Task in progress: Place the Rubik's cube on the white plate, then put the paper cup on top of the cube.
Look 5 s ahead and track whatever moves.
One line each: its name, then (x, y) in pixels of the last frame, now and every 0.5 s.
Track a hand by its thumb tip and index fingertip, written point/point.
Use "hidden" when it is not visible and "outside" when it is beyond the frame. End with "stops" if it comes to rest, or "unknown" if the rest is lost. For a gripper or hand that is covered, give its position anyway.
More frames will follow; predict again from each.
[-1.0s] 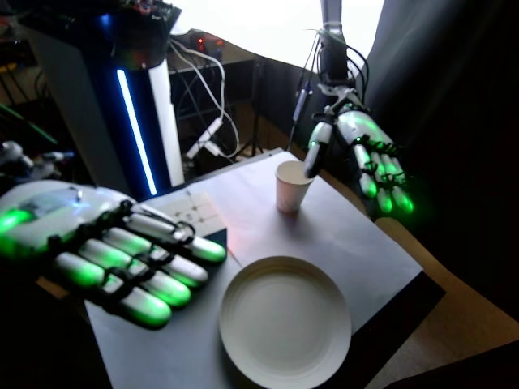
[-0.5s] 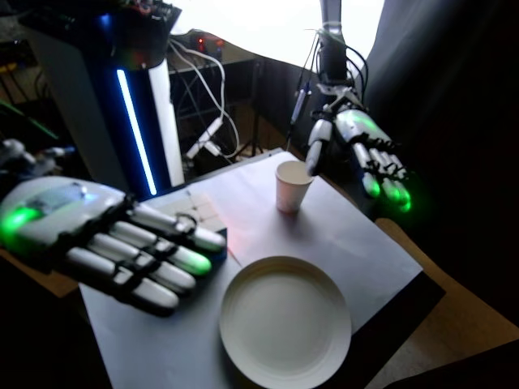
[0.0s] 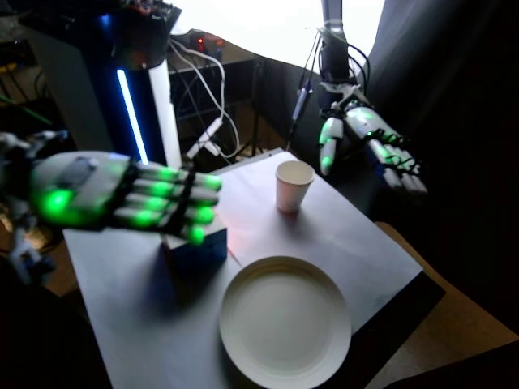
Rubik's cube: (190, 233) (190, 233) (192, 233) (196, 230) (232, 237) (273, 284) (287, 302) (294, 312) (302, 321) stops
left robot hand: (169, 172)/(219, 183) (174, 193)/(227, 212) (174, 210)/(231, 228) (179, 204)/(235, 221) (214, 205)/(278, 216) (251, 241)/(322, 282) (238, 241)/(303, 283) (213, 229)/(269, 264) (188, 218)/(235, 245) (182, 215)/(226, 241) (181, 214)/(225, 240)
right robot hand: (325, 173)/(398, 190) (325, 174)/(396, 190) (325, 175)/(395, 190) (326, 177)/(394, 192) (325, 178)/(391, 193) (324, 178)/(392, 192) (316, 170)/(383, 184) (306, 160)/(370, 175) (296, 150)/(358, 165) (283, 156)/(336, 175) (272, 162)/(316, 188)

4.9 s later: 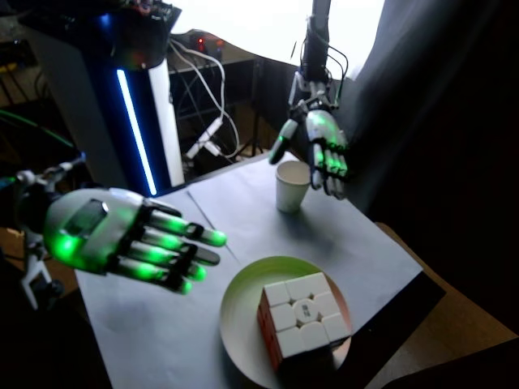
white paper cup: (294, 186) (293, 182) (293, 178) (309, 181) (326, 191) (326, 224) (327, 257) (324, 274) stops
left robot hand: (181, 214)/(225, 240) (180, 215)/(225, 240) (180, 217)/(225, 240) (180, 218)/(226, 239) (180, 219)/(226, 239) (180, 219)/(225, 241) (180, 220)/(225, 242) (180, 220)/(225, 242) (180, 220)/(225, 240) (150, 193)/(195, 203) (113, 161)/(156, 157)
right robot hand: (272, 163)/(316, 188) (276, 158)/(315, 186) (280, 153)/(313, 184) (296, 155)/(328, 185) (311, 163)/(344, 193) (310, 190)/(348, 231) (309, 217)/(353, 269) (303, 233)/(352, 301) (297, 244)/(372, 315) (304, 203)/(389, 248) (314, 149)/(403, 161)

